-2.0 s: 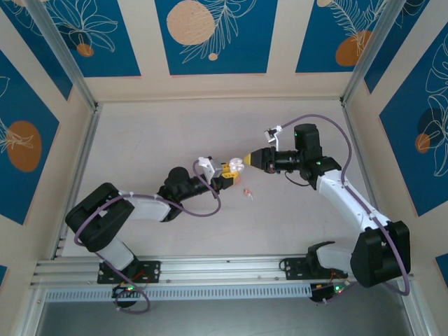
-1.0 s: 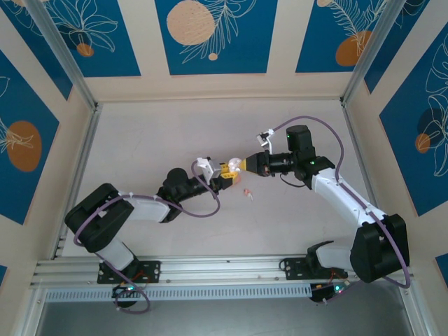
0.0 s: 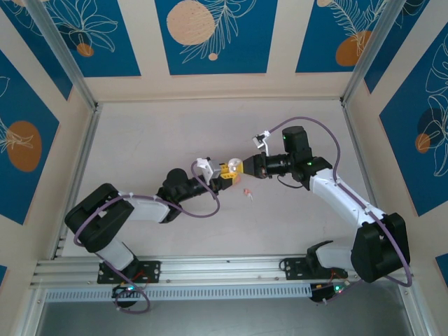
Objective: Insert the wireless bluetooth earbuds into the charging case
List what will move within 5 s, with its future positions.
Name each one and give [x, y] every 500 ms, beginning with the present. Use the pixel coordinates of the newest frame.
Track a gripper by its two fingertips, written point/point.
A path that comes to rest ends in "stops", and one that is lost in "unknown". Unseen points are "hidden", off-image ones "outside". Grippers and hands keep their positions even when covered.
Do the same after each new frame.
white charging case: [234, 165] [232, 167] [226, 172] [216, 180] [210, 184] [207, 184] [207, 184] [207, 184] [207, 185] [209, 186] [212, 187]
robot's left gripper: [235, 169]/[237, 172] [235, 168]/[237, 171] [225, 176]/[227, 179] [214, 185]/[216, 188] [209, 188]/[211, 191] [207, 187]/[209, 190] [206, 187]/[208, 190] [206, 187]/[208, 190] [206, 187]/[208, 190] [206, 188]/[208, 191] [211, 191]/[213, 194]
robot's right gripper: [237, 169]/[237, 170] [235, 169]/[236, 169] [247, 169]/[251, 169] [250, 188]/[257, 189] [244, 198]/[252, 197] [247, 198]/[255, 196] [247, 198]/[253, 196] stops

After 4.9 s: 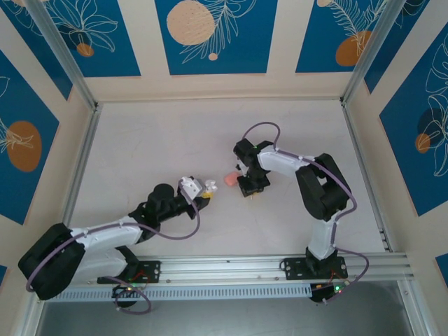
white charging case: [210, 186] [220, 191] [230, 188] [233, 185] [234, 183] [233, 182] [232, 181] [232, 181] [234, 180] stops
white earbud: [251, 195] hidden hidden [242, 184] [239, 183] [236, 182] [234, 182] [233, 182] [235, 182] [238, 181] [238, 182]
robot's left gripper: [209, 190]/[211, 193] [219, 195]/[221, 198] [229, 191]/[231, 194] [233, 188]/[235, 191] [234, 187]/[235, 190] [235, 185]/[236, 188] stops
robot's right gripper: [248, 195]/[251, 194] [251, 197]/[255, 197] [247, 186]/[251, 185] [243, 180]/[247, 180] [239, 179]/[242, 178] [237, 180]/[240, 179] [235, 180]/[240, 180] [233, 181]/[240, 179] [239, 176]/[247, 175] [246, 170]/[252, 169] [250, 174]/[255, 174]

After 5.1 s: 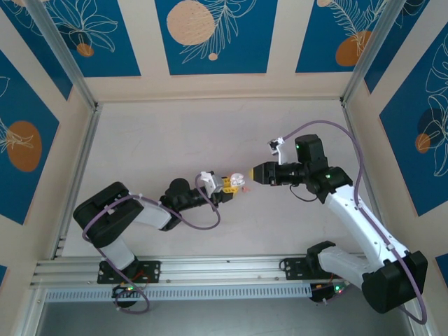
white charging case: [237, 181] [237, 181] [237, 180] [237, 181] [238, 182] [239, 187] [240, 191] stops
white earbud: [239, 183] [239, 183] [238, 182] [238, 183] [239, 184] [241, 188] [242, 192] hidden hidden hidden hidden
robot's left gripper: [237, 184]/[238, 187] [237, 184]/[239, 187] [237, 183]/[238, 187] [237, 185]/[238, 188] [237, 185]/[238, 188] [241, 190]/[241, 194] [239, 196]/[239, 200] stops
robot's right gripper: [250, 174]/[254, 174] [246, 178]/[250, 178] [241, 178]/[245, 179] [241, 182]/[243, 182] [244, 177]/[250, 175] [253, 192]/[258, 173] [251, 204]/[250, 180] [244, 206]/[241, 184] [242, 203]/[240, 186] [248, 203]/[246, 188] [247, 199]/[245, 186]

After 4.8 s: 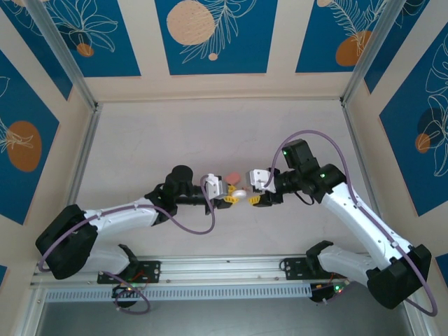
white charging case: [239, 194] [239, 194] [239, 194] [243, 190] [251, 188] [263, 186] [269, 186] stops
robot's left gripper: [238, 194]/[239, 198] [238, 194]/[239, 198] [238, 194]/[239, 198] [238, 192]/[239, 201] [231, 178]/[237, 199] [223, 178]/[231, 197] [224, 178]/[232, 196] [228, 175]/[236, 193] [231, 173]/[239, 190] [231, 164]/[242, 180] [230, 169]/[243, 182]
robot's right gripper: [249, 199]/[247, 185] [245, 198]/[243, 188] [243, 198]/[241, 190] [243, 196]/[242, 191] [258, 183]/[258, 179] [271, 182]/[272, 179] [272, 184]/[272, 182] [271, 183]/[271, 179] [271, 179]/[272, 174] [267, 157]/[271, 149] [269, 145]/[278, 141]

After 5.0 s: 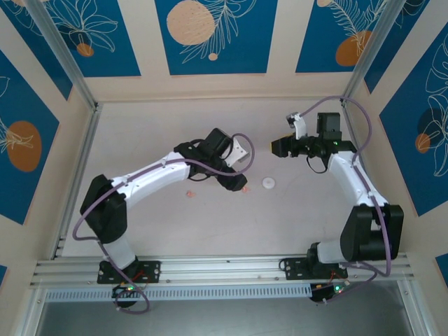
pink charging case: hidden [232, 179] [232, 179] [232, 179] [229, 180] hidden [219, 188] [221, 186] stops
robot's left gripper: [230, 170]/[243, 183] [231, 170]/[242, 180] [227, 173]/[237, 181] [226, 176]/[236, 183] [227, 176]/[234, 182] [217, 183]/[222, 190] [216, 184]/[220, 192] [220, 182]/[223, 191] [220, 183]/[223, 191] [220, 182]/[223, 190] [219, 179]/[223, 192]
robot's right gripper: [269, 145]/[278, 141] [270, 164]/[280, 162] [272, 167]/[282, 165] [272, 170]/[282, 167] [273, 170]/[283, 167] [270, 172]/[279, 174] [258, 173]/[263, 175] [236, 180]/[240, 183] [227, 182]/[231, 184] [223, 185]/[226, 186] [224, 185]/[226, 185]

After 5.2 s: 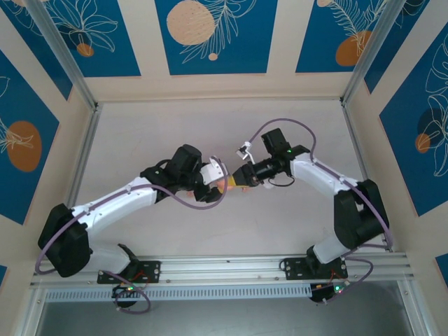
pink charging case: [224, 184] [243, 176] [246, 175] [241, 181] [239, 180] [236, 180] [231, 182] [225, 185] [225, 185] [225, 183] [228, 180]
robot's left gripper: [217, 176]/[223, 191] [220, 170]/[225, 184] [229, 173]/[230, 189] [233, 175]/[233, 189] [235, 178]/[234, 188] [235, 181]/[234, 186] [225, 183]/[225, 187] [222, 185]/[222, 190] [222, 185]/[222, 189] [222, 181]/[223, 190] [224, 179]/[225, 190]
robot's right gripper: [229, 184]/[231, 184] [249, 176]/[250, 174] [252, 180]/[251, 175] [247, 185]/[246, 181] [244, 185]/[243, 180] [243, 185]/[242, 179] [247, 186]/[247, 169] [232, 189]/[231, 173] [227, 190]/[227, 178] [227, 187]/[226, 181] [231, 183]/[230, 177]

